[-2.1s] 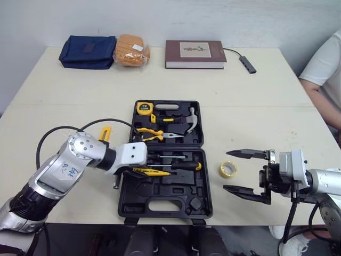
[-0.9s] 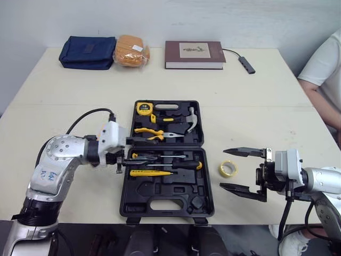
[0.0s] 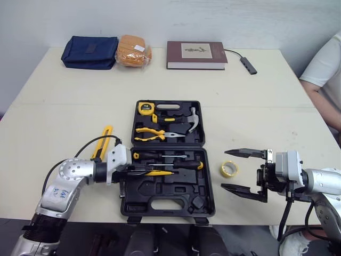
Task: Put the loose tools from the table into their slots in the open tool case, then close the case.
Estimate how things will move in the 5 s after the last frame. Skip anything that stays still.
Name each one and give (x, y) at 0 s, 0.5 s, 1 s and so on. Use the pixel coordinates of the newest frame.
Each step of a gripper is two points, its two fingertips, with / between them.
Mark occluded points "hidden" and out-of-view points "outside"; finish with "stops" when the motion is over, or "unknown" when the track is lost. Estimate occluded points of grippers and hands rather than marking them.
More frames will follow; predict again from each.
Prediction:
yellow utility knife: (100, 147) (100, 147) (100, 147) (100, 147) (100, 147) (100, 147) (100, 147) (100, 147) (101, 145) (105, 137) (129, 146)
left gripper: (152, 168)/(151, 172) (154, 170)/(153, 173) (107, 175)/(110, 177) (60, 181)/(67, 181) (14, 187)/(24, 184) (34, 168)/(51, 169) (72, 144)/(95, 149) (88, 150)/(109, 151) (93, 147)/(106, 149) (98, 138)/(109, 142) (123, 143)/(130, 154)
right gripper: (224, 152)/(221, 185) (225, 155)/(222, 188) (261, 158)/(256, 188) (297, 161)/(290, 187) (334, 164)/(325, 187) (308, 148)/(295, 172) (266, 127)/(250, 154) (233, 131)/(224, 165) (224, 139)/(217, 173) (227, 140)/(220, 174) (232, 150)/(226, 184)

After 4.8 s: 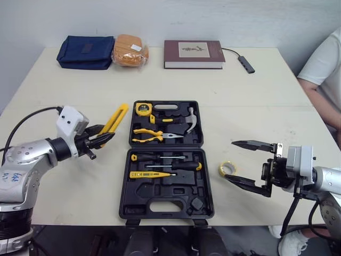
yellow utility knife: (111, 126) (156, 174) (161, 189) (166, 189) (168, 189) (168, 189) stops
left gripper: (104, 126)/(115, 134) (150, 169)/(152, 184) (153, 184)/(156, 197) (157, 184)/(161, 196) (166, 174)/(164, 202) (173, 162)/(168, 190) (171, 174)/(168, 185) (169, 184)/(167, 188) (170, 185)/(169, 188) (161, 167)/(158, 176) (124, 149)/(126, 163)
right gripper: (231, 142)/(223, 175) (233, 162)/(230, 198) (231, 168)/(228, 204) (231, 168)/(227, 204) (230, 167)/(226, 203) (231, 167)/(226, 202) (235, 165)/(228, 198) (236, 162)/(229, 195) (236, 161)/(228, 193) (254, 162)/(242, 191) (288, 165)/(274, 190)

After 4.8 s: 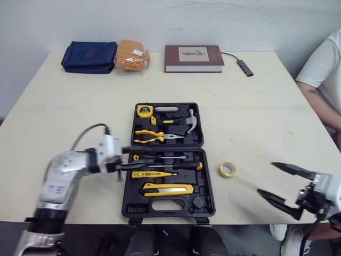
yellow tape roll: (228, 169) (228, 169) (228, 169) (228, 169) (228, 169) (228, 169) (228, 169) (225, 168) (216, 173) (195, 195) (196, 202)
left gripper: (152, 149)/(147, 164) (82, 150)/(95, 162) (72, 141)/(92, 157) (135, 133)/(140, 163) (157, 144)/(151, 181) (158, 148)/(155, 183) (159, 152)/(158, 185) (158, 154)/(157, 187) (156, 157)/(153, 192) (154, 168)/(149, 204) (154, 170)/(149, 207)
right gripper: (271, 163)/(257, 190) (315, 167)/(299, 191) (318, 162)/(302, 185) (264, 154)/(255, 179) (234, 159)/(234, 185) (231, 160)/(231, 185) (227, 162)/(228, 184) (223, 163)/(224, 181) (215, 168)/(217, 181) (195, 191)/(201, 202) (194, 198)/(200, 210)

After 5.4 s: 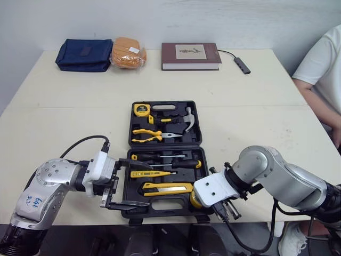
black plastic tool case: (167, 159) (167, 159) (167, 159) (167, 159) (167, 159) (167, 159) (169, 158) (168, 157) (167, 156) (169, 152) (170, 147)
yellow voltage tester: (152, 173) (152, 173) (152, 173) (152, 173) (152, 173) (153, 173) (154, 172) (154, 172) (153, 170) (154, 165) (155, 160)
yellow utility knife: (164, 191) (164, 191) (164, 191) (164, 191) (164, 191) (165, 190) (169, 187) (168, 186) (167, 185) (167, 179) (168, 174)
yellow tape roll: (199, 199) (199, 200) (199, 201) (198, 201) (198, 201) (199, 199) (202, 195) (201, 196) (200, 195) (199, 191) (198, 186)
left gripper: (154, 169)/(150, 204) (154, 168)/(151, 203) (154, 167)/(151, 202) (152, 166)/(149, 201) (152, 164)/(148, 200) (145, 159)/(143, 191) (118, 149)/(124, 167) (125, 148)/(127, 159) (127, 144)/(129, 149) (117, 128)/(126, 134) (107, 112)/(123, 119)
right gripper: (196, 195)/(203, 209) (195, 198)/(200, 214) (194, 201)/(197, 216) (192, 200)/(192, 205) (191, 200)/(191, 204) (194, 190)/(194, 194) (214, 155)/(214, 158) (206, 148)/(207, 151) (202, 140)/(202, 144) (215, 129)/(209, 138) (228, 118)/(216, 133)

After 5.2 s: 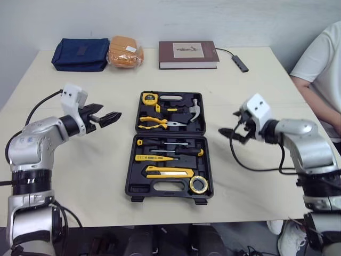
black plastic tool case: (170, 146) (168, 145) (166, 145) (165, 144) (164, 144) (166, 138) (167, 130) (166, 122) (170, 139) (174, 156) (175, 159)
yellow voltage tester: (156, 158) (155, 158) (152, 157) (151, 157) (150, 156) (152, 153) (153, 149) (151, 143) hidden hidden hidden
yellow utility knife: (168, 172) (167, 172) (164, 171) (163, 171) (162, 170) (164, 166) (164, 161) (161, 156) hidden hidden hidden
yellow tape roll: (198, 185) (198, 185) (194, 183) (194, 183) (193, 183) (194, 178) (195, 171) (190, 168) hidden hidden hidden
left gripper: (103, 106)/(121, 114) (135, 114)/(140, 117) (139, 115)/(142, 119) (138, 116)/(142, 119) (138, 116)/(141, 120) (137, 114)/(140, 118) (135, 109)/(138, 113) (123, 104)/(129, 108) (96, 119)/(110, 126) (69, 135)/(91, 143) (104, 115)/(118, 124)
right gripper: (233, 113)/(218, 130) (210, 117)/(197, 121) (205, 118)/(197, 123) (203, 119)/(196, 124) (202, 120)/(195, 126) (201, 116)/(196, 121) (201, 110)/(198, 114) (207, 110)/(203, 115) (230, 129)/(220, 140) (253, 148)/(237, 166) (245, 171)/(236, 186)

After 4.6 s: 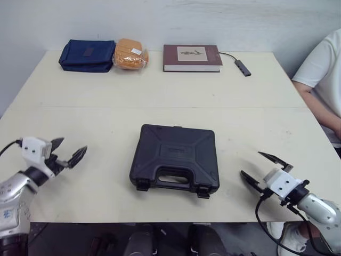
left gripper: (64, 138)/(87, 146) (115, 110)/(125, 119) (146, 115)/(147, 117) (142, 122)/(143, 124) (129, 139)/(130, 142) (133, 151)/(133, 155) (130, 133)/(131, 136) (162, 137)/(161, 140) (193, 140)/(192, 143) (218, 143)/(217, 146) (218, 144)/(217, 148)
right gripper: (258, 151)/(241, 171) (242, 176)/(234, 189) (219, 193)/(218, 196) (207, 190)/(206, 193) (215, 162)/(214, 165) (216, 151)/(215, 154) (226, 155)/(225, 157) (229, 152)/(228, 155) (232, 150)/(230, 153) (232, 149)/(231, 152) (225, 152)/(224, 155)

